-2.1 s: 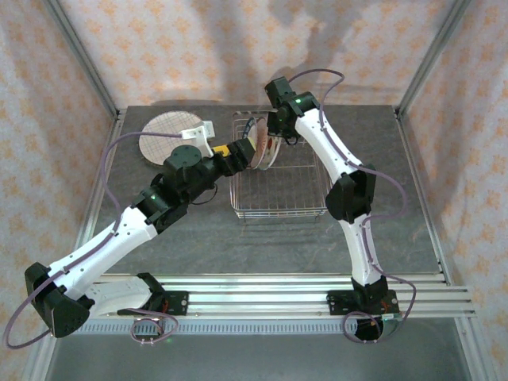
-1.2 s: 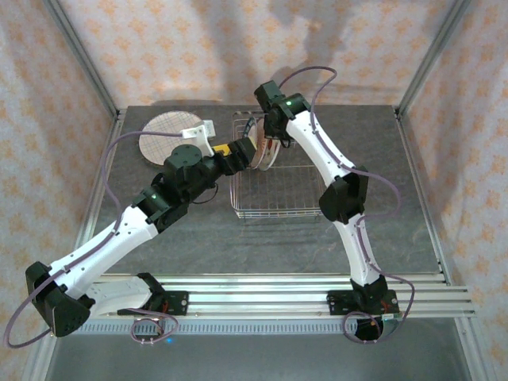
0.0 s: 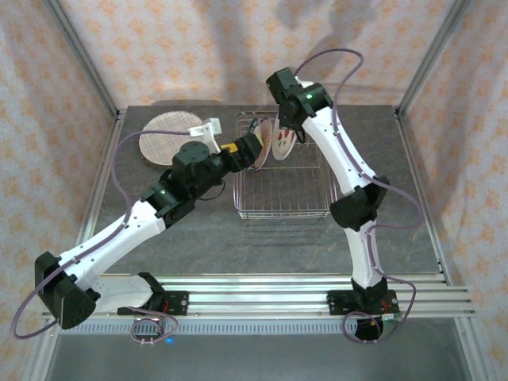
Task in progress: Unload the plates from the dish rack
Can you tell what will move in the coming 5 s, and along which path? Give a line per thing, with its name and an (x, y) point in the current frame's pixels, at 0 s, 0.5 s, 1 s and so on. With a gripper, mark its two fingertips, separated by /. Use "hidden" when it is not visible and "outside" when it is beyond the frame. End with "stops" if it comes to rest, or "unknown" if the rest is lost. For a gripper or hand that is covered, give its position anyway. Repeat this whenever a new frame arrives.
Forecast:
white watermelon pattern plate: (284, 133) (314, 110) (328, 102) (331, 105) (331, 104) (327, 100) (311, 101) (270, 104) (219, 120) (196, 152) (191, 180)
robot's left gripper: (236, 145)/(258, 137) (268, 141)/(284, 126) (308, 134)/(317, 114) (319, 128)/(324, 111) (321, 125)/(324, 115) (314, 115)/(315, 110) (300, 114)/(301, 110) (263, 120)/(264, 117) (207, 129)/(207, 126) (187, 170)/(187, 167) (184, 193)/(184, 190)
robot's right gripper: (299, 121)/(301, 121) (335, 103)/(338, 104) (359, 107)/(361, 108) (357, 110)/(358, 112) (356, 113)/(357, 115) (352, 113)/(353, 114) (340, 106)/(348, 117) (299, 97)/(319, 107) (248, 136)/(268, 126) (231, 161)/(248, 138) (231, 170)/(247, 146)

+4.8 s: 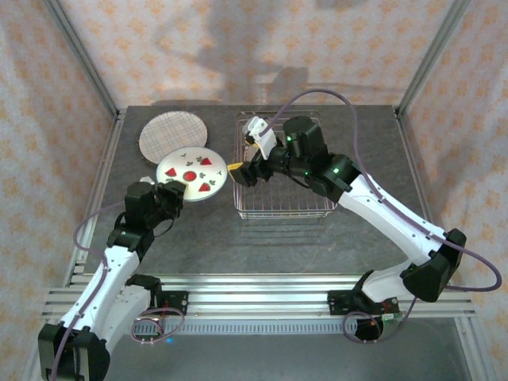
white watermelon pattern plate: (192, 174) (190, 188) (191, 194) (194, 196) (198, 197) stops
robot's left gripper: (185, 187)/(186, 184) (184, 201)/(185, 198) (186, 207)/(186, 204) (190, 206)/(190, 203) (192, 208)/(192, 205) (193, 208)/(195, 202) (192, 215)/(196, 201) (190, 219)/(197, 202) (186, 223)/(196, 203) (179, 226)/(194, 203) (181, 176)/(198, 152)
robot's right gripper: (230, 167)/(246, 143) (229, 170)/(245, 146) (229, 171)/(245, 147) (229, 172)/(245, 148) (229, 171)/(245, 148) (229, 171)/(245, 148) (229, 171)/(245, 148) (229, 170)/(246, 147) (230, 169)/(248, 146) (243, 150)/(268, 133) (272, 107)/(296, 110)

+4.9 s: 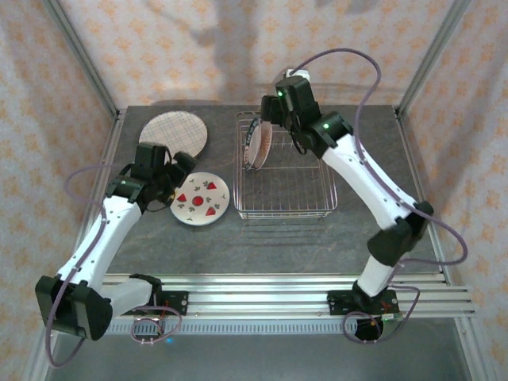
orange sunburst plate: (263, 144) (263, 144) (263, 144) (263, 144) (263, 144) (264, 143) (265, 142) (275, 132) (288, 120) (309, 102) (323, 107)
robot's left gripper: (176, 190)/(192, 165) (211, 146)/(235, 135) (213, 144)/(239, 137) (214, 143)/(240, 136) (215, 143)/(241, 136) (215, 143)/(241, 136) (215, 143)/(241, 137) (214, 143)/(241, 137) (215, 143)/(241, 137) (239, 140)/(263, 132) (282, 139)/(299, 124)
robot's right gripper: (269, 103)/(295, 105) (270, 125)/(285, 126) (267, 132)/(276, 133) (267, 134)/(272, 134) (268, 135)/(272, 135) (272, 135)/(273, 135) (274, 134)/(275, 134) (279, 128)/(279, 128) (291, 119)/(292, 119) (326, 101)/(327, 101) (346, 108)/(346, 108)

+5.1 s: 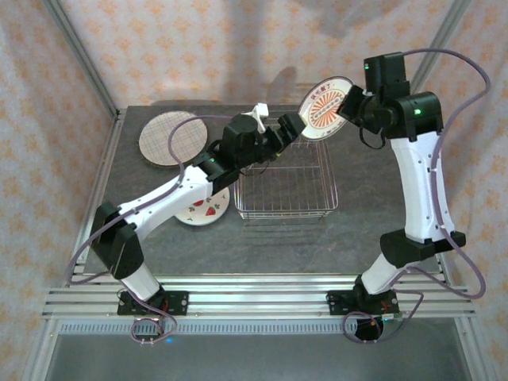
orange sunburst plate: (326, 108) (325, 108) (322, 109) (322, 108) (309, 105) (283, 107) (248, 133) (213, 158) (193, 178) (196, 189) (197, 194)
robot's left gripper: (288, 139)/(304, 122) (307, 128)/(315, 113) (310, 124)/(313, 116) (310, 121)/(312, 119) (307, 120)/(307, 119) (269, 115)/(269, 113) (211, 127)/(211, 125) (187, 165)/(187, 163) (188, 197)/(188, 195) (190, 205)/(190, 203) (192, 204)/(193, 203)
robot's right gripper: (349, 109)/(349, 109) (349, 113)/(350, 113) (348, 115)/(348, 115) (348, 118)/(348, 118) (340, 109)/(352, 123) (314, 104)/(333, 116) (269, 129)/(290, 122) (241, 163)/(258, 136) (238, 172)/(254, 145) stops

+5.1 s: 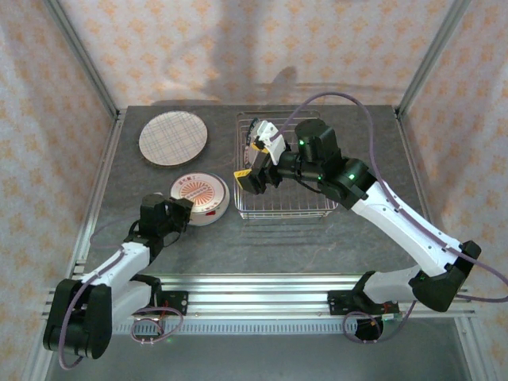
robot's left gripper: (193, 204)/(193, 203) (194, 205)/(194, 203) (195, 206)/(195, 205) (196, 207)/(196, 206) (196, 207)/(197, 203) (194, 212)/(198, 202) (189, 217)/(194, 207) (183, 220)/(190, 210) (175, 217)/(186, 201) (178, 167)/(195, 151) (192, 152)/(215, 146)
robot's right gripper: (236, 174)/(252, 147) (236, 174)/(252, 147) (236, 174)/(252, 148) (236, 174)/(252, 148) (236, 174)/(252, 148) (236, 174)/(252, 148) (236, 174)/(252, 148) (236, 172)/(252, 147) (244, 144)/(270, 131) (254, 124)/(277, 127) (255, 137)/(269, 139)

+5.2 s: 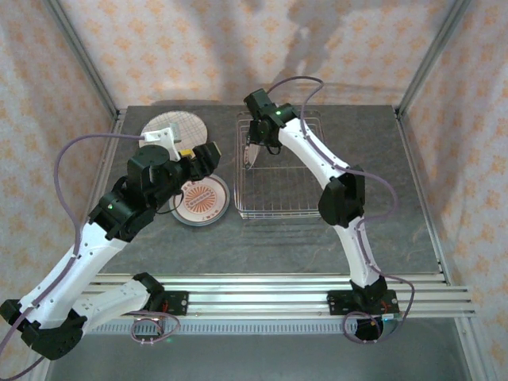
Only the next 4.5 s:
green-rimmed plate: (253, 143) (253, 140) (253, 137) (253, 133) (265, 109) (295, 94) (307, 100) (318, 106) (316, 109) (313, 111)
robot's left gripper: (191, 151)/(214, 145) (192, 151)/(215, 145) (193, 152)/(217, 146) (193, 151)/(217, 146) (198, 143)/(222, 136) (237, 139)/(256, 126) (279, 135)/(292, 116) (295, 125)/(301, 113) (297, 121)/(301, 114) (297, 125)/(300, 119)
robot's right gripper: (257, 138)/(268, 140) (257, 138)/(262, 138) (261, 137)/(262, 138) (264, 128)/(265, 128) (280, 106)/(281, 106) (313, 95)/(314, 95) (333, 100)/(334, 101) (336, 111)/(337, 112) (331, 113)/(332, 113) (331, 117)/(332, 118)

